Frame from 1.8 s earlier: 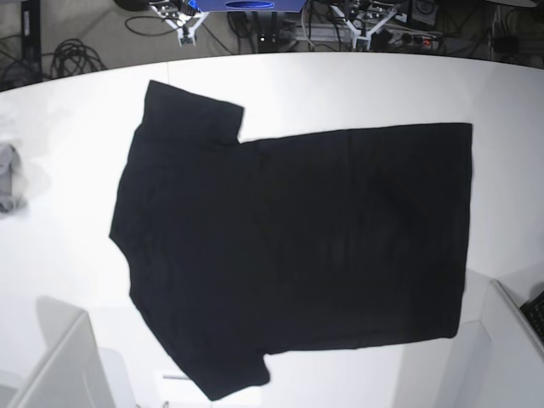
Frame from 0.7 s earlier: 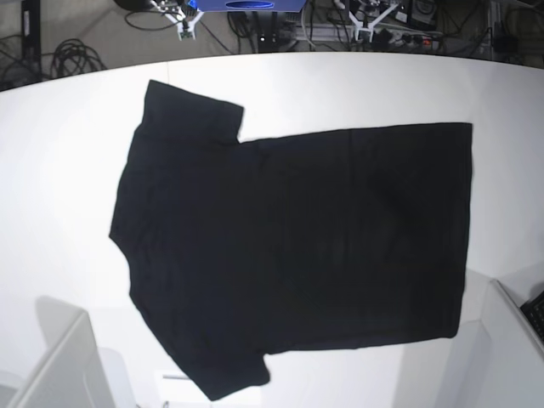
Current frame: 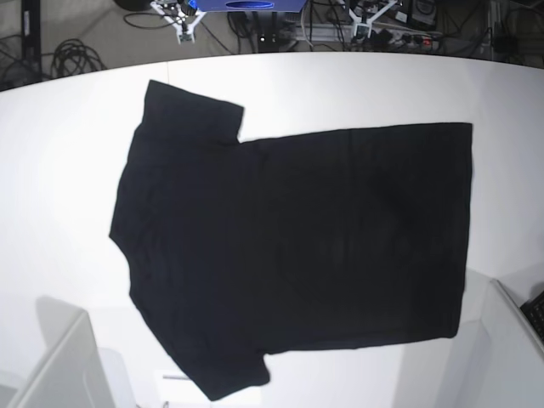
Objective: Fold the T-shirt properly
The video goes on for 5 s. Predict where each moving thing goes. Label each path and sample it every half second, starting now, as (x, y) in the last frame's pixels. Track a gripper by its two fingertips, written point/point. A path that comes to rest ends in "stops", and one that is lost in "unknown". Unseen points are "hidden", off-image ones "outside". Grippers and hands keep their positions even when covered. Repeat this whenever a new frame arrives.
robot's left gripper: (355, 10)/(355, 10) (383, 5)/(383, 5) (391, 5)/(391, 5) (415, 35)/(415, 35) (422, 84)/(422, 84) (423, 93)/(423, 93) (469, 91)/(438, 95) (474, 98)/(447, 106) (473, 112)/(451, 124) (475, 134)/(455, 148) (462, 137)/(461, 138)
robot's right gripper: (193, 11)/(193, 11) (165, 9)/(165, 9) (141, 22)/(141, 22) (108, 63)/(108, 63) (132, 117)/(132, 117) (143, 129)/(123, 116) (163, 127)/(143, 116) (157, 121)/(156, 120) stops

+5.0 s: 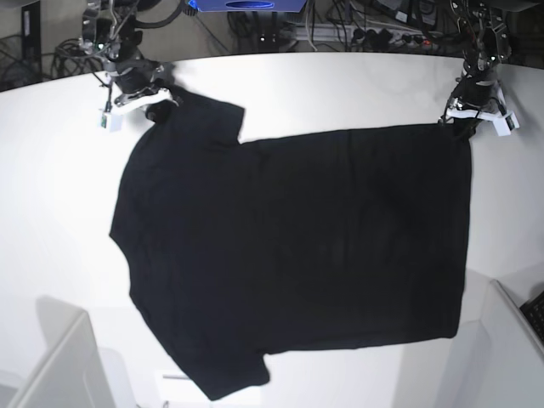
black T-shirt: (286, 238) (280, 218) (280, 208) (280, 198) (281, 203) (283, 212) (284, 221) (285, 230) (285, 233) stops
robot's left gripper: (462, 137)/(461, 138) (462, 119)/(461, 119) (459, 87)/(458, 87) (461, 109)/(461, 109) (464, 133)/(463, 134) (460, 151)/(459, 151) (464, 163)/(463, 164) (469, 174)/(468, 174) (469, 188)/(468, 188) (468, 190)/(467, 190) (468, 194)/(467, 195)
robot's right gripper: (157, 119)/(157, 119) (137, 96)/(136, 96) (137, 70)/(136, 69) (134, 103)/(133, 102) (131, 141)/(130, 141) (143, 179)/(142, 179) (148, 195)/(147, 194) (150, 219)/(149, 218) (152, 236)/(152, 235) (147, 242)/(146, 241) (145, 239)/(144, 239)

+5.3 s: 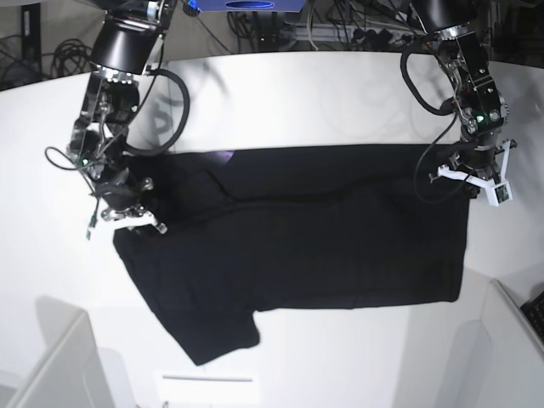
black T-shirt: (285, 235) (285, 235) (285, 235) (285, 235) (285, 235) (285, 235) (285, 235) (286, 220) (287, 203) (287, 181) (286, 168)
robot's left gripper: (468, 195)/(467, 196) (476, 198)/(459, 206) (521, 173)/(492, 193) (494, 124)/(473, 143) (484, 146)/(464, 165) (477, 154)/(456, 172) (465, 161)/(464, 162) (471, 150)/(470, 151) (475, 135)/(474, 136) (474, 108)/(473, 109) (475, 97)/(473, 97)
robot's right gripper: (146, 238)/(145, 237) (144, 239)/(131, 223) (99, 209)/(89, 191) (120, 168)/(111, 144) (116, 177)/(109, 151) (114, 187)/(107, 162) (109, 179)/(106, 167) (110, 165)/(109, 164) (104, 139)/(104, 137) (99, 117)/(98, 115) (102, 93)/(101, 92)

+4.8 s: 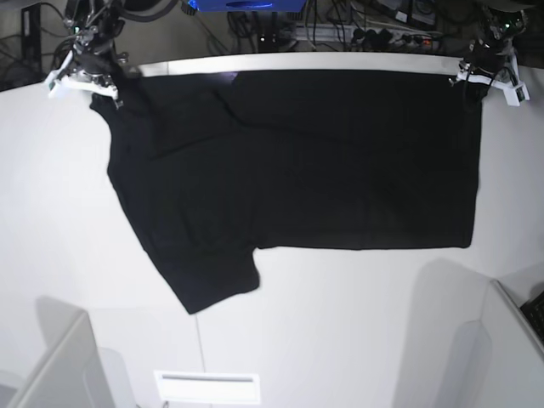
robot's left gripper: (475, 99)/(473, 100) (475, 96)/(473, 97) (476, 94)/(474, 96) (534, 100)/(514, 114) (539, 158)/(522, 165) (530, 170)/(519, 174) (535, 152)/(506, 163) (535, 157)/(506, 168) (533, 182)/(505, 195) (511, 215)/(485, 227) (491, 233)/(465, 244)
robot's right gripper: (101, 100)/(100, 99) (102, 93)/(101, 91) (104, 99)/(98, 84) (69, 114)/(62, 94) (124, 196)/(109, 181) (157, 256)/(136, 240) (165, 281)/(140, 268) (172, 271)/(145, 263) (161, 266)/(161, 266) stops

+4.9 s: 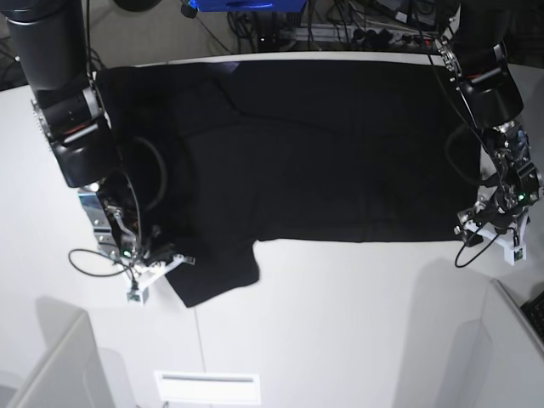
black T-shirt: (286, 162) (286, 162) (286, 162) (286, 162) (286, 162) (286, 161) (286, 158) (286, 152) (286, 143) (288, 131) (289, 127)
grey lettered garment: hidden hidden hidden hidden hidden hidden (9, 237) (15, 224) stops
robot's left gripper: (493, 234)/(467, 245) (477, 237)/(451, 246) (469, 239)/(458, 243) (462, 236)/(460, 237) (469, 244)/(468, 244) (469, 235)/(468, 236) (485, 229)/(483, 229) (485, 218)/(484, 218) (483, 200)/(481, 200) (494, 191)/(492, 191) (497, 184)/(496, 185)
robot's right gripper: (162, 266)/(162, 266) (162, 266)/(162, 266) (162, 266)/(162, 266) (159, 265)/(159, 265) (163, 261)/(163, 261) (161, 260)/(160, 260) (151, 251)/(151, 251) (140, 241)/(140, 241) (147, 230)/(147, 230) (135, 219)/(135, 219) (123, 201)/(123, 201)

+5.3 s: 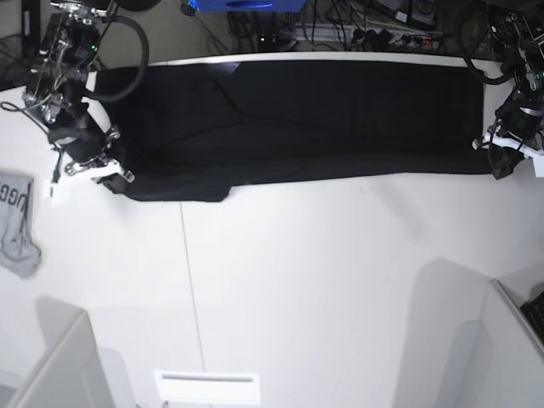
black T-shirt: (289, 123) (291, 119) (292, 117) (294, 115) (296, 113) (296, 113) (296, 113) (295, 135) (293, 158) (293, 162) (293, 162)
robot's left gripper: (497, 179)/(495, 179) (496, 172)/(495, 172) (494, 146)/(493, 147) (489, 129)/(487, 129) (488, 130)/(487, 130) (518, 142)/(490, 146) (475, 125)/(475, 125) (461, 153)/(461, 153) (471, 189)/(471, 189) (495, 199)/(494, 199) (504, 155)/(475, 171)
robot's right gripper: (118, 193)/(117, 193) (116, 164)/(115, 164) (118, 147)/(118, 147) (122, 129)/(121, 129) (123, 121)/(122, 119) (109, 140)/(104, 132) (144, 128)/(144, 128) (139, 156)/(139, 156) (132, 197)/(132, 197) (127, 211)/(127, 211) (129, 198)/(129, 197)

